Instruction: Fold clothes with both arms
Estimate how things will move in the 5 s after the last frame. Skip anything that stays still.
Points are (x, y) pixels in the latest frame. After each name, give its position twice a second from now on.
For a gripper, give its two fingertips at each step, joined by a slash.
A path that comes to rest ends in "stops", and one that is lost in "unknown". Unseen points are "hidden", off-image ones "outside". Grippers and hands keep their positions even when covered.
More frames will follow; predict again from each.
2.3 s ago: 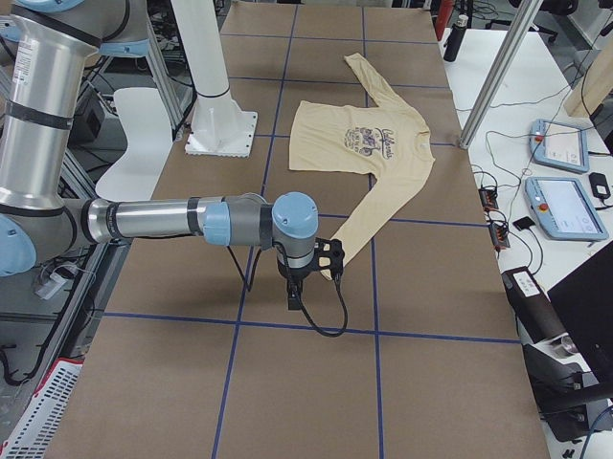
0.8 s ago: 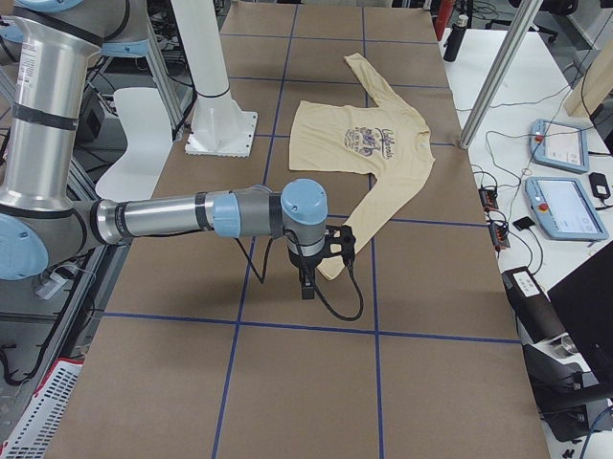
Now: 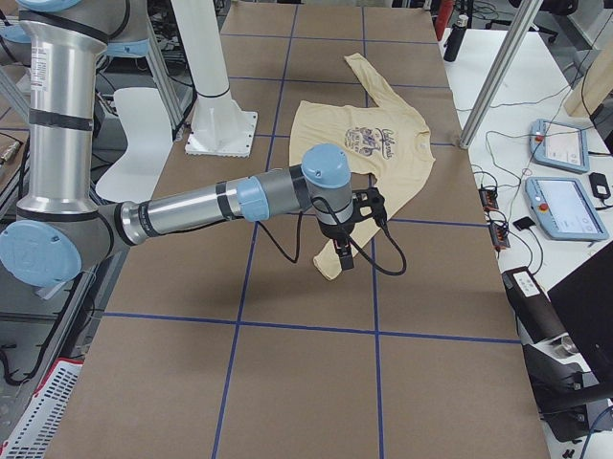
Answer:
robot's right gripper: (339, 234)/(347, 265) (343, 222)/(353, 251) (340, 222)/(343, 248) (336, 250)/(340, 276) (333, 257)/(337, 280) (330, 264)/(334, 283) (329, 269)/(332, 285) (330, 274)/(331, 279) (333, 264)/(333, 265) (352, 216)/(352, 217) (382, 137)/(382, 137)

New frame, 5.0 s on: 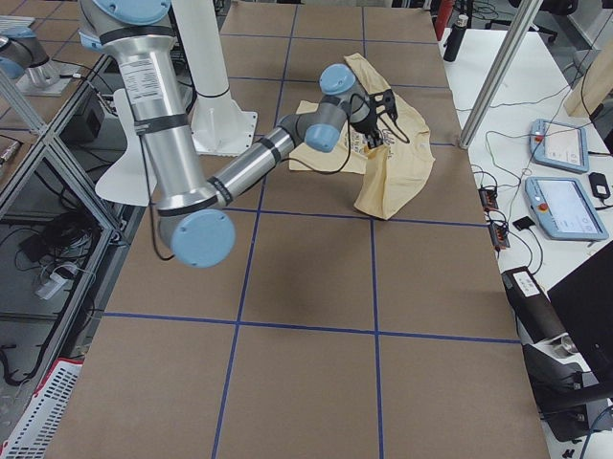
yellow long-sleeved shirt: (370, 145) (368, 139) (366, 136) stops
robot's left gripper: outside outside outside outside outside outside outside/(356, 7) (366, 17)/(358, 26) (360, 36)/(355, 45) (355, 47)/(350, 57) (353, 53)/(347, 61)
robot's right gripper: (383, 135)/(383, 135) (399, 90)/(399, 90) (405, 62)/(405, 62) (400, 48)/(400, 49) (400, 26)/(394, 38) (396, 30)/(389, 44) (392, 71)/(390, 86) (374, 124)/(378, 143) (357, 185)/(365, 209) (342, 210)/(351, 237) (341, 211)/(350, 239)

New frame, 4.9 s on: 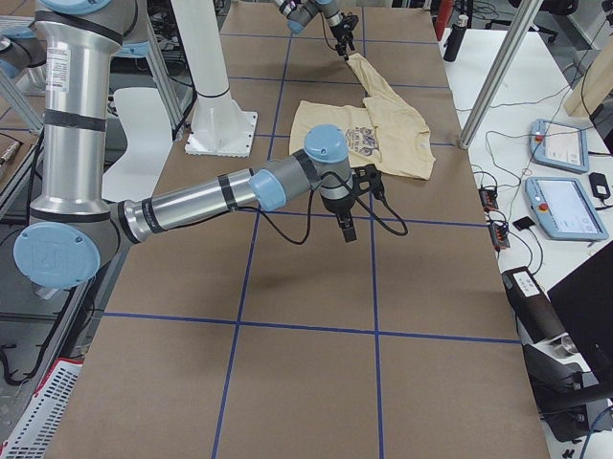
robot's left gripper: (353, 51)/(347, 61) (351, 55)/(347, 60) (349, 54)/(346, 59) (349, 55)/(346, 59) (349, 55)/(346, 59) (348, 56)/(345, 60) (346, 59)/(346, 60) (346, 58)/(346, 58) (360, 48)/(360, 48) (379, 45)/(378, 45) (393, 83)/(392, 84)

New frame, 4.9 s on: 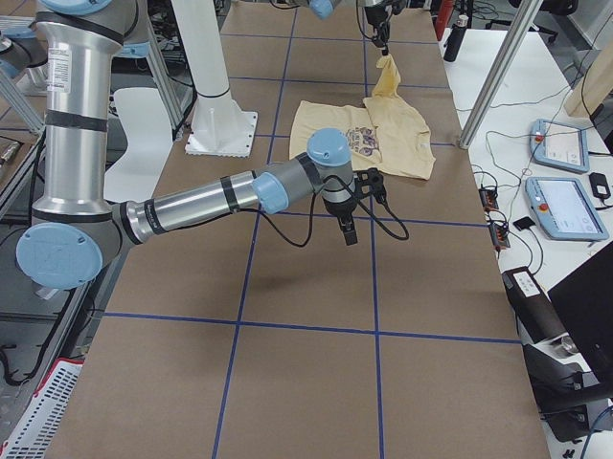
robot's left gripper: (390, 68)/(390, 69) (388, 120)/(388, 120) (385, 133)/(387, 139) (379, 120)/(380, 134) (360, 92)/(355, 104) (341, 65)/(334, 75) (323, 70)/(319, 78) (305, 87)/(303, 95) (304, 97)/(303, 103) stops
robot's right gripper: (343, 214)/(351, 241) (343, 214)/(351, 241) (343, 214)/(351, 241) (346, 208)/(354, 235) (346, 183)/(350, 208) (326, 160)/(325, 183) (309, 155)/(305, 175) (306, 151)/(301, 170) stops

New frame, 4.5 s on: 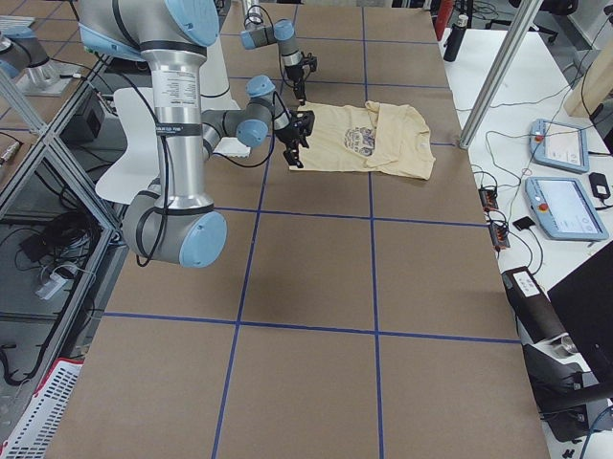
robot's left gripper: (305, 101)/(304, 106) (305, 101)/(304, 106) (305, 102)/(304, 105) (304, 103)/(304, 104) (304, 103)/(304, 103) (304, 103)/(304, 103) (304, 103)/(304, 103) (304, 103)/(304, 103) (304, 103)/(304, 103) (304, 103)/(304, 103) (297, 91)/(297, 91)
robot's right gripper: (306, 148)/(302, 167) (306, 148)/(302, 167) (306, 149)/(302, 168) (305, 150)/(301, 169) (303, 146)/(299, 164) (300, 152)/(297, 165) (300, 161)/(298, 167) (299, 163)/(297, 170) (297, 165)/(296, 170) (296, 166)/(296, 166) (293, 147)/(293, 147)

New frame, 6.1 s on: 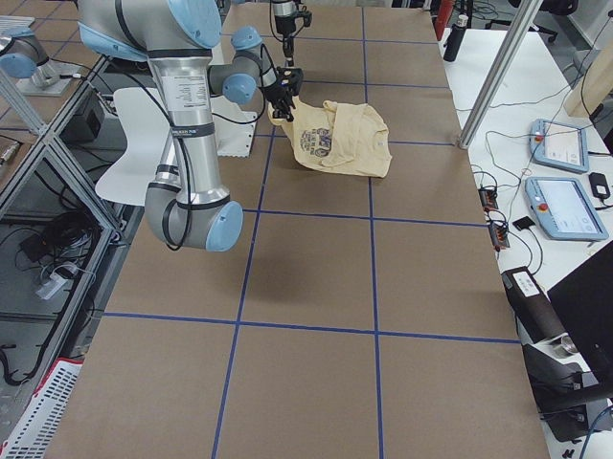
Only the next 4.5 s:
yellow long-sleeved shirt: (335, 136) (344, 138) (352, 140) stops
robot's left gripper: (298, 71)/(298, 71) (334, 68)/(334, 68) (361, 73)/(361, 73) (376, 90)/(376, 90) (380, 89)/(378, 95) (361, 74)/(357, 84) (337, 90)/(332, 98) (329, 100)/(325, 107) (325, 105)/(322, 110) (325, 108)/(324, 108)
robot's right gripper: (299, 122)/(299, 122) (336, 127)/(336, 127) (362, 131)/(362, 131) (384, 147)/(384, 147) (392, 151)/(390, 159) (385, 150)/(385, 169) stops

